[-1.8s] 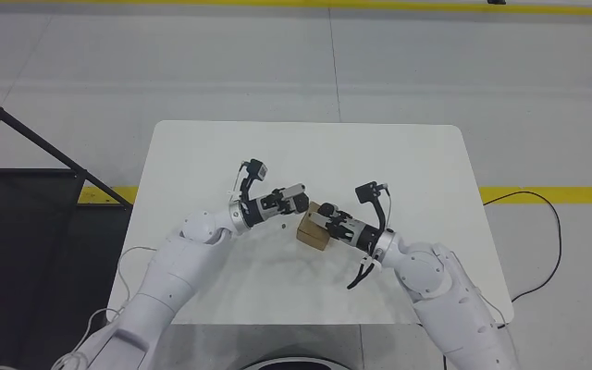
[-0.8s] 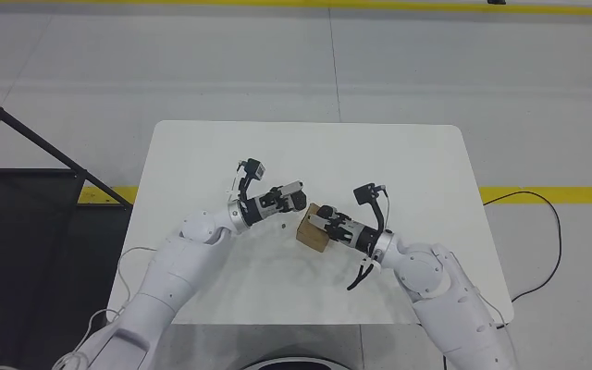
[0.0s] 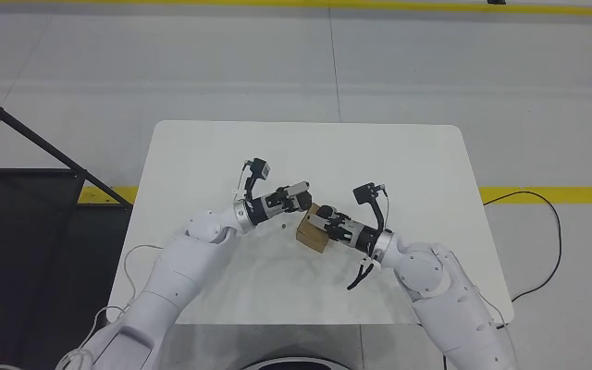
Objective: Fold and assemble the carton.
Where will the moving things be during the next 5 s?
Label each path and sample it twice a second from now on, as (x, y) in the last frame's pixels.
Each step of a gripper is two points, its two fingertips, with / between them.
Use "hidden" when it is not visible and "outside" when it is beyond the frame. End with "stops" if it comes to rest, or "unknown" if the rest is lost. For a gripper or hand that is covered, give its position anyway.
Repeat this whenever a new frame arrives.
robot's left gripper: (309, 196)/(305, 183) (306, 194)/(298, 185) (305, 206)/(296, 202) (306, 209)/(300, 205) (306, 211)/(302, 205) (304, 206)/(298, 200) (291, 200)/(283, 194) stops
robot's right gripper: (307, 218)/(319, 213) (307, 217)/(319, 213) (307, 216)/(319, 211) (307, 216)/(318, 211) (308, 214)/(320, 210) (313, 206)/(324, 203) (303, 204)/(314, 201) (301, 208)/(312, 205) (304, 207)/(315, 205) (313, 204)/(324, 202) (314, 205)/(331, 196)

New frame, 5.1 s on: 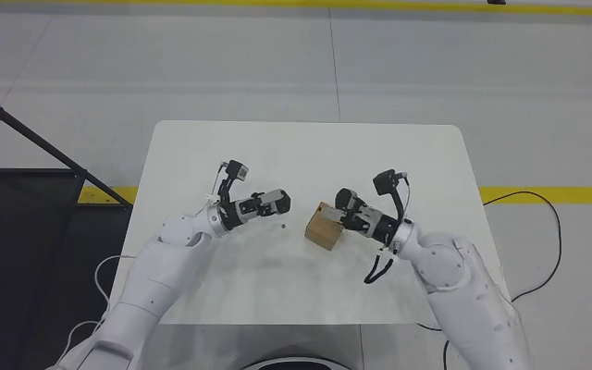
brown cardboard carton: (325, 227) (326, 227) (323, 224) (321, 221) (320, 220) (319, 220) (317, 219) (317, 219) (316, 219) (315, 216) (316, 212)
robot's left gripper: (288, 198)/(279, 192) (286, 197)/(279, 192) (287, 202)/(281, 196) (280, 200)/(273, 193) (284, 210)/(280, 204) (295, 219)/(295, 216) (292, 214)/(290, 213) (277, 205)/(273, 203) stops
robot's right gripper: (320, 211)/(340, 196) (325, 220)/(348, 199) (328, 245)/(351, 228) (320, 229)/(343, 216) (306, 219)/(328, 201) (307, 243)/(338, 215) (310, 248)/(350, 222) (303, 245)/(345, 219) (296, 239)/(340, 216) (295, 235)/(340, 214) (300, 229)/(331, 215)

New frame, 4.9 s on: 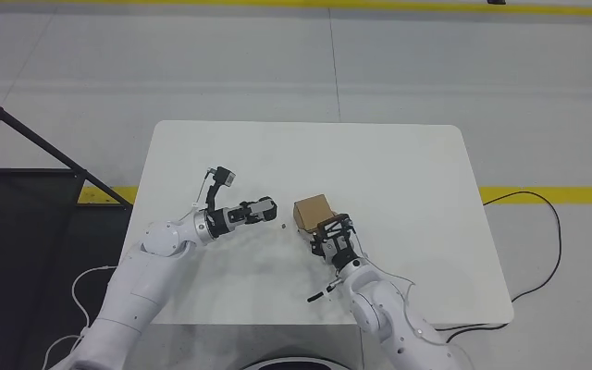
brown cardboard carton: (314, 215) (321, 204) (325, 180) (337, 132) (349, 85) (356, 48) (344, 64) (342, 68) (380, 33) (409, 2) (390, 0)
robot's left gripper: (274, 205)/(270, 202) (271, 203)/(267, 200) (270, 202)/(265, 200) (272, 203)/(265, 201) (271, 207)/(264, 205) (267, 202)/(260, 200) (256, 189)/(248, 180) stops
robot's right gripper: (300, 229)/(331, 215) (305, 218)/(337, 203) (312, 199)/(340, 177) (331, 142)/(352, 120) (367, 74)/(373, 55) (355, 79)/(374, 46) (326, 106)/(366, 60) (326, 107)/(366, 61) (357, 79)/(417, 17) (380, 45)/outside (366, 39)/outside

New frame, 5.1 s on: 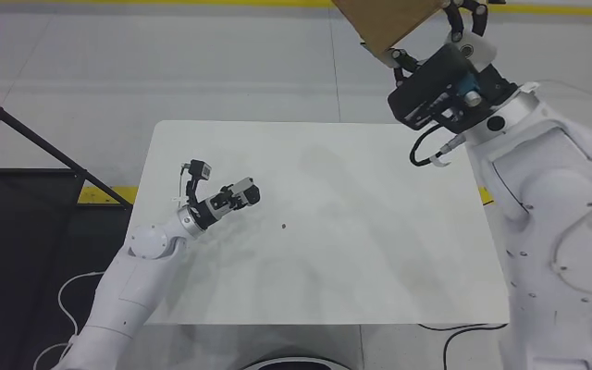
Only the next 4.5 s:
brown cardboard carton: (386, 0) (363, 70) (337, 126) (310, 190) (295, 233) (301, 223) (304, 216) stops
robot's left gripper: (256, 189)/(249, 180) (245, 180)/(239, 169) (243, 177)/(234, 165) stops
robot's right gripper: (364, 42)/outside (346, 115)/(389, 54) (316, 193)/(336, 142) (307, 212)/(325, 165) (294, 264)/(303, 226) (301, 241)/(318, 208) (299, 241)/(319, 203) (305, 229)/(333, 183) stops

